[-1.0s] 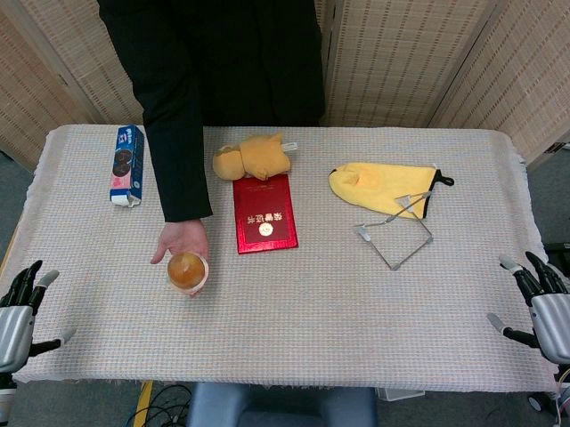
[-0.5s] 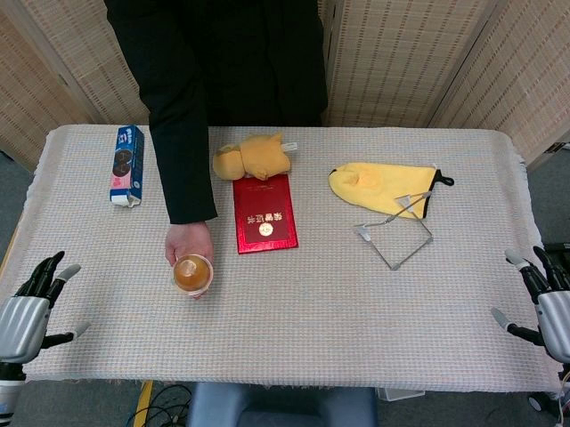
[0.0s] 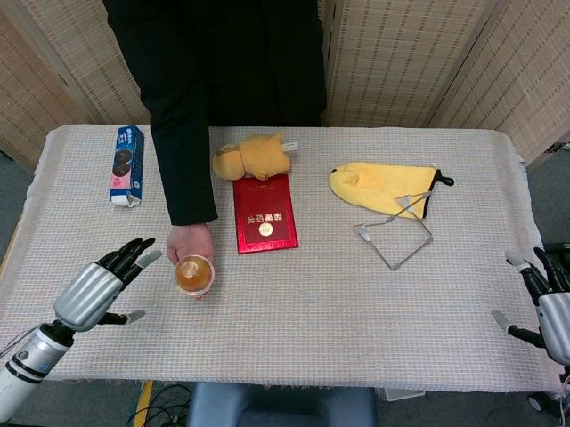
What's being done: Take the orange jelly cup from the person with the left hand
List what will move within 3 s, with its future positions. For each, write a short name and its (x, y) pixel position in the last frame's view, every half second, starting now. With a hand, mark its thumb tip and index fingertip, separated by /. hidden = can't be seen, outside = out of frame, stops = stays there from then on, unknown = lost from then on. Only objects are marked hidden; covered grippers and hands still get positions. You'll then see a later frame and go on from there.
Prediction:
orange jelly cup: (194, 275) (195, 278) (198, 278) (202, 273) (185, 281) (160, 288) (150, 286)
left robot hand: (144, 312)/(161, 253) (177, 302)/(204, 253) (189, 298)/(214, 254) (193, 292)/(216, 254) (178, 301)/(199, 264) (155, 308)/(174, 270) (145, 306)/(162, 267)
right robot hand: (493, 311)/(506, 254) (499, 313)/(514, 257) (502, 315)/(519, 258) (503, 315)/(520, 259) (502, 314)/(517, 258) (499, 313)/(514, 257) (499, 313)/(512, 257)
human hand: (174, 265)/(190, 294) (175, 266)/(192, 295) (176, 266)/(195, 295) (177, 265)/(199, 293) (181, 266)/(202, 291) (186, 264)/(206, 288) (189, 262)/(208, 285)

